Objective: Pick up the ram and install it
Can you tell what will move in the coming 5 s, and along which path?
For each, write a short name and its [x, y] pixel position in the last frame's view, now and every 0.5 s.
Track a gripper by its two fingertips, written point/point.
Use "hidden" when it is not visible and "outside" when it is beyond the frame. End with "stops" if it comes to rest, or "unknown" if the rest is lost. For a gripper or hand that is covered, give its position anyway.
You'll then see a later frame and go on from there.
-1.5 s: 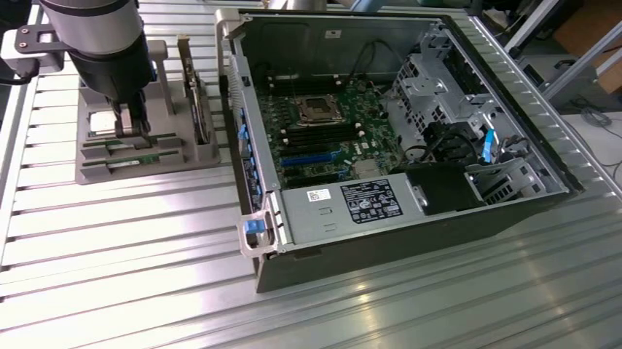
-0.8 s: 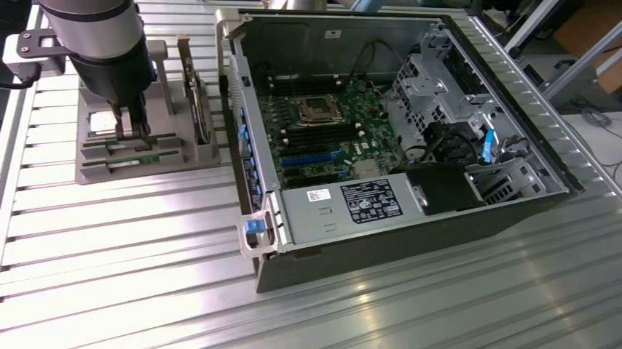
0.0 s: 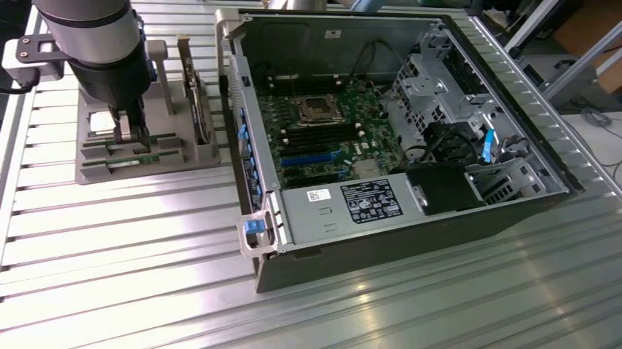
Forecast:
black robot gripper: [140, 153]/[139, 144] [139, 154]/[138, 146] [139, 156]/[138, 147] [138, 157]/[137, 148] [138, 159]/[137, 150] [137, 161]/[137, 151] [137, 162]/[136, 153] stops

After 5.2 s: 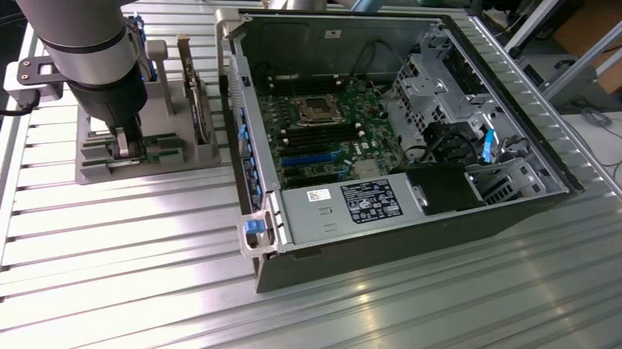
green RAM stick: [131, 161] [131, 161] [131, 161] [131, 159] [130, 157] [128, 154] [128, 152] [127, 150] [126, 148] [125, 146] [123, 143]
black robot gripper: [137, 160]/[136, 157] [137, 160]/[136, 157] [137, 160]/[136, 157] [136, 158]/[135, 155] [136, 156]/[135, 153] [134, 153]/[133, 150] [134, 151]/[133, 148] [133, 149]/[132, 146] [132, 147]/[131, 144] [131, 145]/[130, 142] [129, 142]/[129, 139]

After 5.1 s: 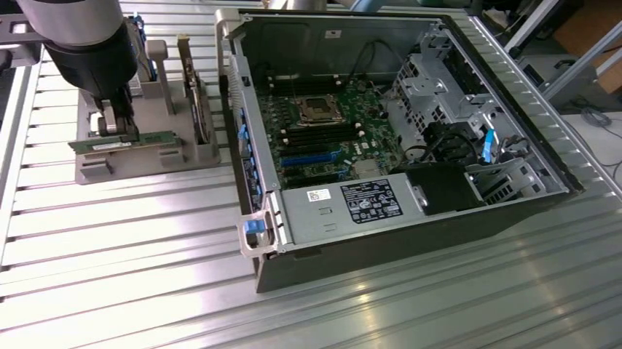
green RAM stick: [122, 142] [119, 138] [118, 135] [116, 132] [114, 128] [113, 125] [111, 122] [109, 118] [107, 114] [104, 110] [102, 105]
black robot gripper: [129, 142]/[128, 139] [127, 136]/[126, 133] [126, 133]/[125, 130] [124, 130]/[123, 127] [122, 126]/[121, 123] [121, 123]/[120, 120] [119, 120]/[119, 117] [118, 116]/[118, 113] [116, 111]/[116, 109] [114, 107]/[114, 104] [111, 102]/[111, 99]

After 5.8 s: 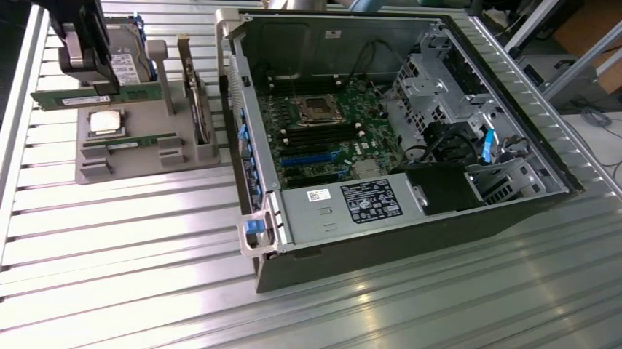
green RAM stick: [98, 97] [95, 91] [91, 84] [87, 77] [83, 70] [78, 62] [74, 55] [70, 47] [66, 40] [62, 33] [58, 26]
black robot gripper: [108, 94]/[108, 91] [105, 88]/[105, 85] [102, 81]/[102, 79] [98, 74]/[98, 71] [95, 67]/[95, 64] [91, 59]/[91, 56] [87, 51]/[87, 48] [84, 44]/[84, 41] [80, 36]/[80, 33] [77, 29]/[77, 26] [74, 21]/[74, 18]

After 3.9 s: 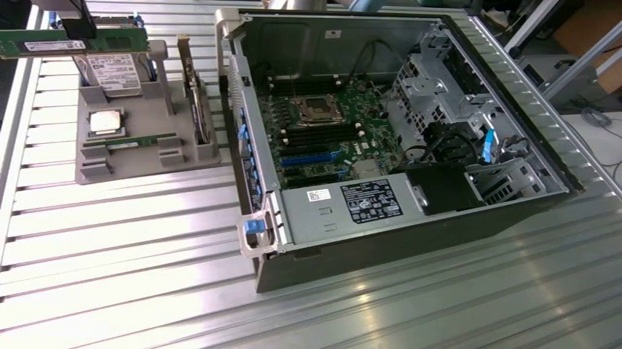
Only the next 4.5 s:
green RAM stick: [67, 42] [63, 34] [59, 27] [56, 22] [54, 19] [51, 14] hidden hidden hidden hidden
black robot gripper: [81, 38]/[81, 35] [77, 30]/[77, 27] [74, 22]/[74, 20] [72, 17]/[72, 15] [70, 14]/[70, 12] [68, 9]/[68, 6] outside outside outside outside

